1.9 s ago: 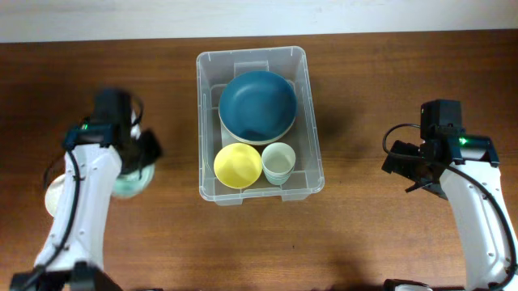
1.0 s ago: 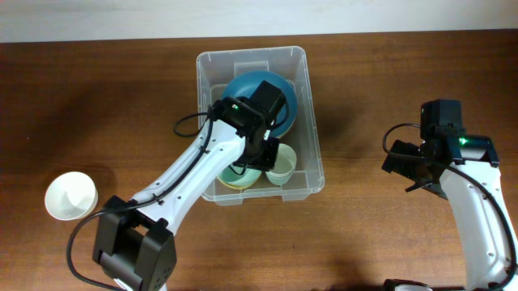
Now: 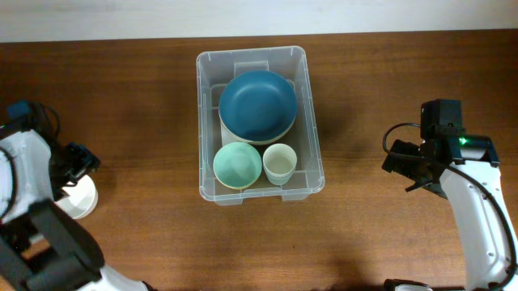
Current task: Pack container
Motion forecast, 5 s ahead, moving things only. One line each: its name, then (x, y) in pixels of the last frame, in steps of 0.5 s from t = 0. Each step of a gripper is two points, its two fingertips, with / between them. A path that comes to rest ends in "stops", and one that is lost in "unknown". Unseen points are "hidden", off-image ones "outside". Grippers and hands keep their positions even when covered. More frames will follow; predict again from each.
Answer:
white bowl: (71, 196) (81, 194) (152, 173) (238, 147) (237, 153) (237, 160) (236, 164) (236, 167) stops
robot's left gripper: (71, 195)/(96, 172) (103, 191)/(103, 191) (190, 93)/(190, 93) (257, 148)/(266, 149) (152, 102)/(197, 93) (209, 102)/(209, 102) (250, 140)/(250, 140) (244, 130)/(244, 130) (239, 134)/(239, 134) (242, 146)/(242, 146) (181, 96)/(215, 95)
robot's right gripper: (393, 165)/(434, 184) (393, 165)/(434, 184) (393, 165)/(434, 184) (393, 165)/(434, 184) (394, 151)/(434, 171) (395, 148)/(434, 167) (394, 151)/(434, 169) (394, 151)/(434, 169) (394, 151)/(434, 169) (394, 152)/(434, 170) (393, 137)/(433, 152)

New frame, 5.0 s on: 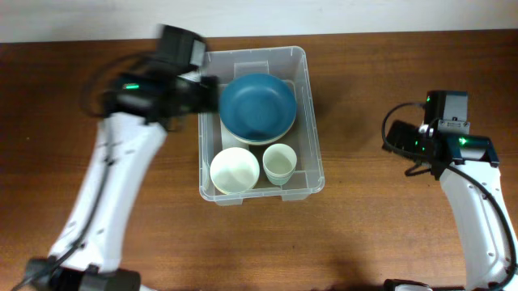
robot's left gripper: (181, 96)/(215, 95) (98, 100)/(142, 86) (92, 143)/(142, 133) (109, 214)/(156, 204) (110, 217)/(157, 207) (110, 217)/(157, 207) (110, 218)/(157, 208) (111, 218)/(158, 208) (122, 178)/(169, 179) (132, 181)/(177, 186) (133, 181)/(178, 186)
robot's right gripper: (393, 137)/(433, 152) (391, 108)/(433, 118) (406, 157)/(452, 173) (403, 181)/(447, 198) (392, 179)/(436, 190) (378, 169)/(427, 165) (366, 179)/(410, 173) stops

